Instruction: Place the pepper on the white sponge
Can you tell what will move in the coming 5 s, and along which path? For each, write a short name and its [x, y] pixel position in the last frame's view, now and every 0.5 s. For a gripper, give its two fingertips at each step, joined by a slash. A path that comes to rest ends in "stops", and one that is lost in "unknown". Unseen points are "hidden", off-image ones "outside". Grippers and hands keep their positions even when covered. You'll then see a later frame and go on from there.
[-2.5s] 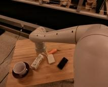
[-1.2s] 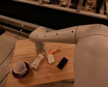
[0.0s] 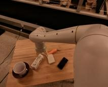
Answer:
orange pepper: [52, 52] [52, 52] [52, 52] [52, 52] [52, 52] [52, 52] [52, 52] [52, 52] [52, 52] [51, 52] [50, 53]
robot's right gripper: [37, 57]/[48, 56] [37, 57]/[48, 56] [43, 54]/[53, 54] [45, 50]/[55, 51] [47, 48]/[56, 51] [49, 50]/[57, 53] [48, 50]/[57, 53] [49, 50]/[57, 53] [51, 51]/[56, 53] [53, 52]/[54, 52] [50, 50]/[52, 50]

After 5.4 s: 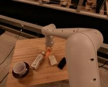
orange pepper: [48, 53] [49, 55] [50, 59] [51, 63] [53, 64] [54, 63] [54, 61] [53, 60] [53, 59] [53, 59] [53, 58]
robot's right gripper: [49, 52]/[50, 52] [50, 54]/[51, 54] [51, 58]/[52, 58] [52, 62]/[53, 61] [54, 62]/[55, 62] [54, 61]/[55, 60] [54, 59]/[55, 58] [54, 58]/[55, 58] [53, 58]/[55, 58] [53, 57]/[54, 56] [51, 57]/[56, 56]

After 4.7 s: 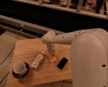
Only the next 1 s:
robot's right gripper: [52, 56]/[54, 56] [49, 57]/[58, 56] [48, 57]/[59, 56]

